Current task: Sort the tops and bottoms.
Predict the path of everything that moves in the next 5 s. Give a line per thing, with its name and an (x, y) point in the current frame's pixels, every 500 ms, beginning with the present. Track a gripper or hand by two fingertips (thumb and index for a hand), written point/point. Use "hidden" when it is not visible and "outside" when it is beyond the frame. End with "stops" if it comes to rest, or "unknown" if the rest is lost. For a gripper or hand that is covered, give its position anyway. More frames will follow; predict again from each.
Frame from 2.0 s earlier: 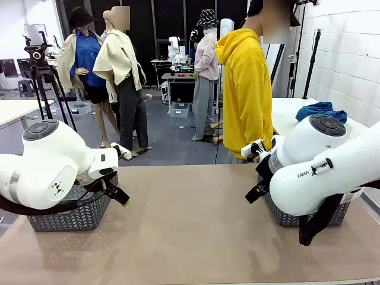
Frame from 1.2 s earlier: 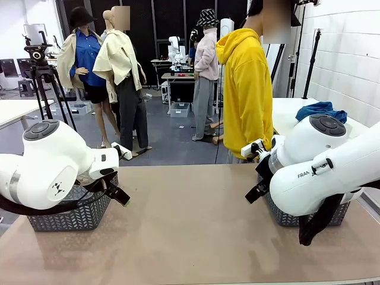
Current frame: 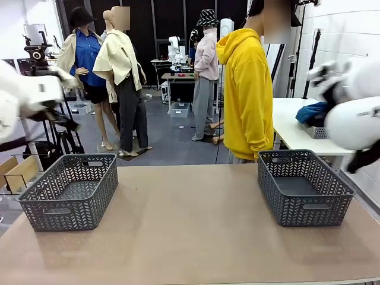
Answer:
white perforated plastic tray: (323, 128) (323, 128) (323, 128) (323, 128) (305, 120) (287, 113) (229, 128) (205, 144) (193, 153) (188, 157) (182, 159)
blue garment: (321, 115) (321, 115) (321, 115) (321, 115) (304, 107) (287, 100) (229, 115) (207, 130) (195, 142) (189, 151) (185, 173)
green drawstring shorts: hidden hidden hidden hidden hidden hidden (237, 128) (216, 143) (206, 150) (204, 152) (202, 163)
hand on the left: outside outside (317, 123)/(316, 130) (331, 123)/(335, 130) (301, 118)/(304, 126) (271, 113)/(273, 122) (197, 121)/(198, 130) (175, 130)/(171, 139) (163, 134)/(156, 146) (158, 136)/(151, 151) (151, 133)/(146, 153)
hand on the right: outside outside (287, 100)/(290, 105) (307, 105)/(312, 109) (297, 98)/(303, 102) (286, 90)/(293, 94) (248, 105)/(256, 112) (235, 122)/(240, 136) (226, 130)/(232, 147) (219, 130)/(230, 149) (210, 129)/(222, 152)
robot's left gripper: (82, 130)/(61, 117) outside outside stops
robot's right gripper: (328, 114)/(304, 126) outside outside stops

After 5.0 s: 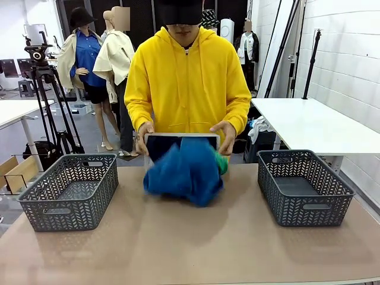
white perforated plastic tray: (182, 159) (184, 168) (184, 166) (185, 139) (188, 123) (183, 136) (180, 137) (198, 131) (223, 124) (228, 123) (241, 121)
blue garment: (185, 173) (181, 214) (180, 218) stops
green drawstring shorts: (202, 163) (197, 189) (199, 197) stops
navy shorts: (181, 155) (183, 168) (184, 178) (185, 175) stops
crumpled dark navy garment: hidden (174, 176) (169, 187) (160, 188) (152, 190) stops
hand on the left: (151, 133)/(146, 153) (155, 153)/(144, 171) (158, 157)/(139, 174) (155, 123)/(142, 141) (153, 96)/(150, 110) (154, 119)/(147, 128) (151, 121)/(144, 130) (165, 118)/(163, 127) (187, 114)/(191, 123) (194, 113)/(197, 121) (213, 113)/(215, 121)
hand on the right: (210, 129)/(222, 152) (220, 155)/(226, 172) (225, 162)/(234, 174) (222, 121)/(230, 137) (223, 94)/(228, 109) (213, 116)/(220, 123) (210, 118)/(217, 125) (220, 112)/(229, 118) (234, 106)/(248, 110) (239, 104)/(253, 108) (247, 104)/(262, 107)

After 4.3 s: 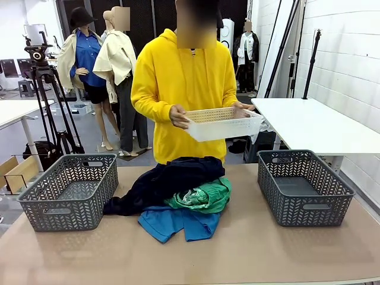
white perforated plastic tray: (223, 123) (236, 122) (249, 120) (262, 119) hidden hidden hidden hidden hidden hidden hidden
hand on the left: (186, 113)/(189, 121) (205, 113)/(208, 121) (224, 113)/(227, 121) (243, 113)/(245, 121) (285, 120)/(289, 126) (327, 126)/(333, 130) (255, 142)/(257, 148) (183, 159)/(181, 165) (155, 166)/(152, 173) outside outside
hand on the right: (236, 105)/(250, 109) (244, 104)/(258, 108) (252, 104)/(267, 107) (261, 103)/(275, 106) (282, 107)/(292, 110) (303, 110)/(308, 115) (273, 132)/(277, 137) (242, 153)/(246, 159) (227, 164)/(231, 169) outside outside
robot's left gripper: outside outside outside outside outside outside outside outside outside (15, 145)/outside (91, 132)/(83, 121)

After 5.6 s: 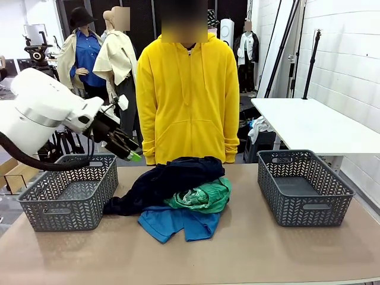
robot's left gripper: (139, 160)/(138, 148) (133, 156)/(131, 144) (160, 169)/(160, 157) (163, 184)/(163, 171) (158, 175)/(156, 162) (163, 185)/(162, 172) (163, 187)/(163, 175) (162, 185)/(164, 173) (164, 192)/(165, 179) (166, 190)/(166, 180) (168, 188)/(167, 185)

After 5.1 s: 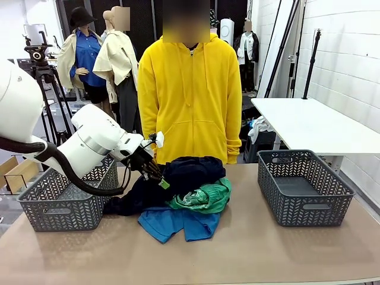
navy shorts: (189, 173) (186, 165) (173, 142) (175, 102) (180, 87) (184, 83) (183, 84) (182, 86) (185, 85) (188, 84) (243, 86)
hand on the right: outside outside outside outside outside (252, 146)/(258, 151) (263, 135)/(271, 139) (273, 123)/(285, 127) stops
robot's left gripper: (168, 187)/(167, 185) (167, 168)/(167, 168) (169, 96)/(169, 96) (172, 25)/(172, 24) outside outside outside outside outside outside outside

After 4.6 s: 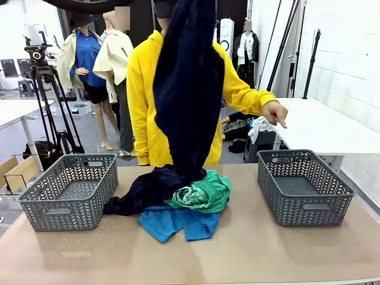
navy shorts: (189, 84) (257, 86) (311, 92) (309, 112) (309, 128) (310, 148) (312, 174) (311, 186) (310, 188) (309, 190) (308, 193)
robot's left gripper: outside outside (321, 2)/(320, 1) (325, 39)/(324, 38) (324, 36)/(324, 35) (335, 96)/(335, 95) (326, 141)/(326, 141) (320, 169)/(320, 169) (314, 172)/(315, 163) (301, 174)/(304, 159) (279, 166)/(287, 152)

